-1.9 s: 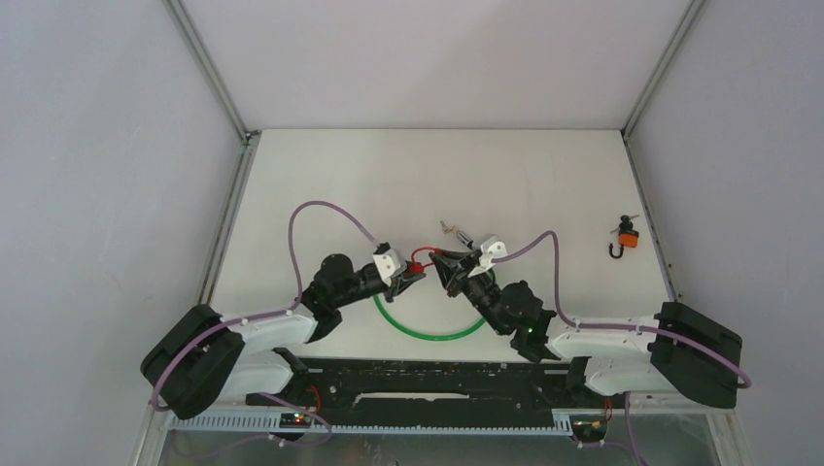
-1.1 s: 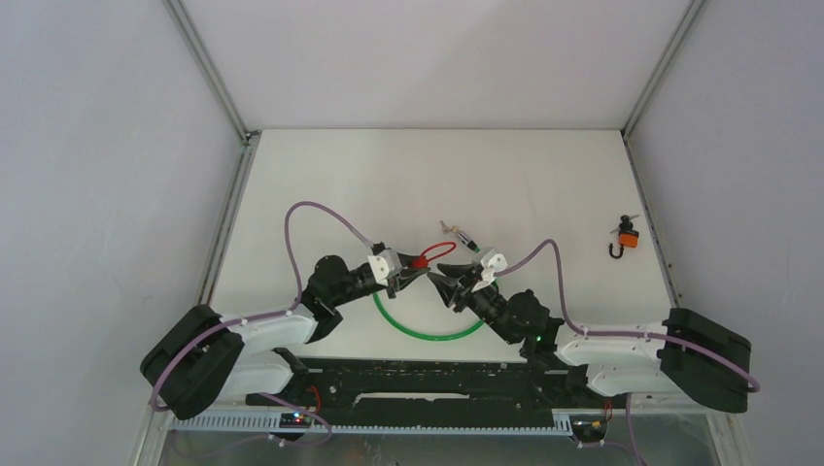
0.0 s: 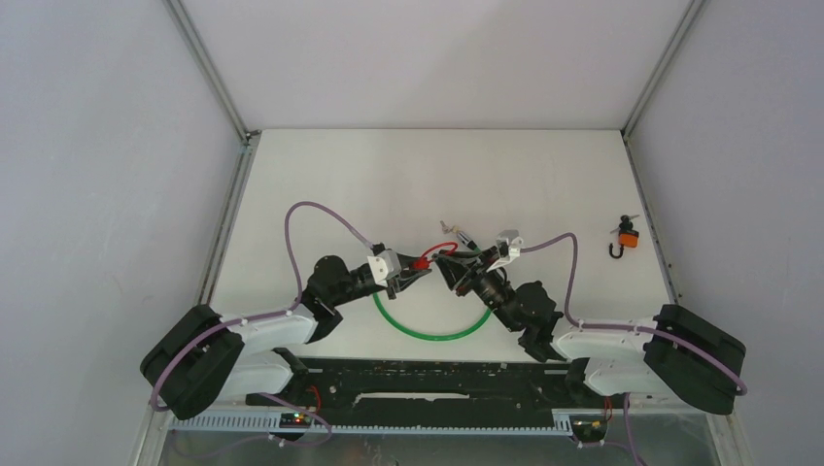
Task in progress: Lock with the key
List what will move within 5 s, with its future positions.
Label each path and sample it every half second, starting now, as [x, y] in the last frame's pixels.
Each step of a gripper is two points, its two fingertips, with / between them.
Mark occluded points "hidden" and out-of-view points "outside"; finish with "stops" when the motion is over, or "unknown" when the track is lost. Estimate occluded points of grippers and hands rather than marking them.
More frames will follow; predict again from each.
red cable padlock with keys: [433, 256] [430, 256] [426, 258] [424, 258] [428, 252] [395, 229] [367, 212] [358, 207] [377, 205] [388, 205] [398, 205]
robot's left gripper: [429, 262]/[431, 267] [429, 262]/[431, 267] [428, 263]/[430, 268] [427, 265]/[429, 270] [427, 257]/[429, 262] [395, 229]/[399, 231] [386, 225]/[389, 226] [380, 219]/[383, 219] [398, 219]/[400, 218] [412, 222]/[413, 222] [418, 222]/[420, 223]
robot's right gripper: [434, 254]/[439, 251] [433, 252]/[434, 252] [424, 255]/[425, 254] [420, 262]/[425, 258] [424, 271]/[435, 261] [443, 265]/[461, 250] [437, 251]/[453, 237] [419, 251]/[432, 236] [416, 261]/[425, 249] [432, 240]/[437, 235] [424, 243]/[427, 239]

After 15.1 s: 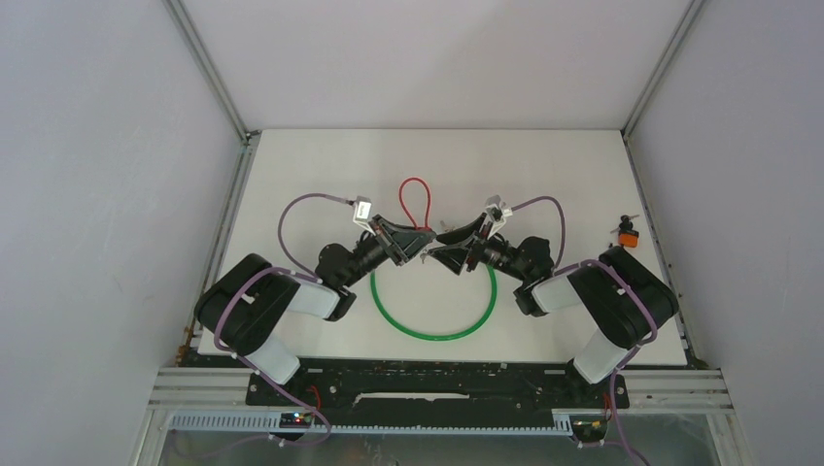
red cable padlock with keys: [417, 210] [412, 209] [417, 214] [436, 228] [440, 233] [439, 233] [435, 235] [440, 237] [443, 233] [437, 241] [436, 246]
robot's left gripper: [433, 230]/[435, 232] [427, 226]/[429, 228] [431, 232]/[433, 234] [447, 247]/[449, 250] [451, 254]/[453, 257] [450, 251]/[452, 254] [448, 250]/[450, 254] [443, 238]/[453, 257] [446, 244]/[453, 262] [448, 249]/[452, 259] [452, 251]/[454, 259]
robot's right gripper: [429, 249]/[436, 236] [437, 244]/[446, 230] [437, 244]/[444, 230] [447, 219]/[459, 206] [442, 217]/[452, 210] [439, 226]/[439, 226] [437, 227]/[437, 227] [440, 230]/[441, 230] [438, 218]/[439, 217] [432, 234]/[433, 234] [431, 236]/[431, 236]

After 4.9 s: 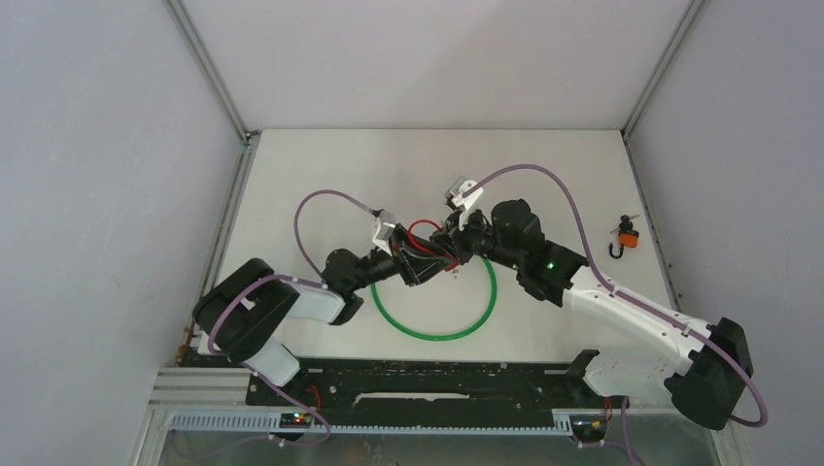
red cable padlock with keys: [436, 246] [435, 244] [435, 242] [433, 239] [426, 233] [425, 235] [423, 237] [422, 239] stops
robot's left gripper: [451, 250]/[454, 259] [453, 253]/[455, 259] [454, 254]/[455, 259] [454, 252]/[455, 256] [448, 242]/[449, 246] [425, 235]/[428, 238] [420, 237]/[423, 242] [431, 245]/[433, 249] [429, 243]/[431, 246] [438, 254]/[439, 258] [439, 257]/[439, 261]
robot's right gripper: [431, 237]/[431, 236] [430, 235]/[431, 235] [430, 233]/[430, 233] [431, 233]/[431, 233] [431, 241]/[447, 220] [450, 240]/[468, 224] [447, 257]/[459, 243] [441, 266]/[447, 250] [441, 266]/[447, 250] [440, 266]/[444, 252] [438, 265]/[441, 254]

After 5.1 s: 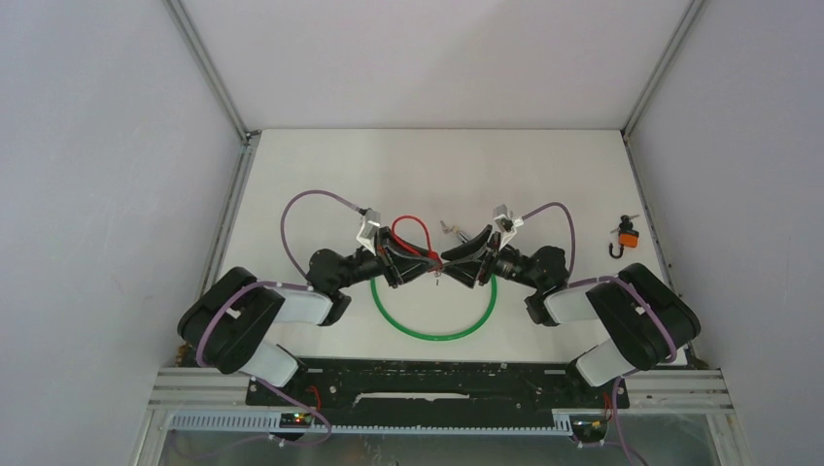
red cable padlock with keys: [418, 245] [418, 243] [418, 240] [418, 238] [418, 236] [417, 234] [417, 232] [416, 231] [410, 236] [402, 239] [389, 238]
robot's left gripper: [439, 257]/[439, 261] [438, 256]/[439, 260] [438, 256]/[439, 260] [439, 258]/[440, 262] [439, 257]/[440, 261] [439, 255]/[440, 259] [439, 245]/[441, 249] [438, 241]/[440, 244] [436, 244]/[438, 248] [423, 245]/[426, 249] [415, 245]/[418, 248]
robot's right gripper: [437, 265]/[440, 254] [436, 268]/[438, 257] [436, 271]/[438, 260] [436, 271]/[437, 261] [434, 270]/[434, 266] [433, 267]/[433, 267] [438, 256]/[438, 256] [439, 252]/[439, 252] [436, 255]/[436, 255] [425, 256]/[425, 256] [422, 255]/[422, 255]

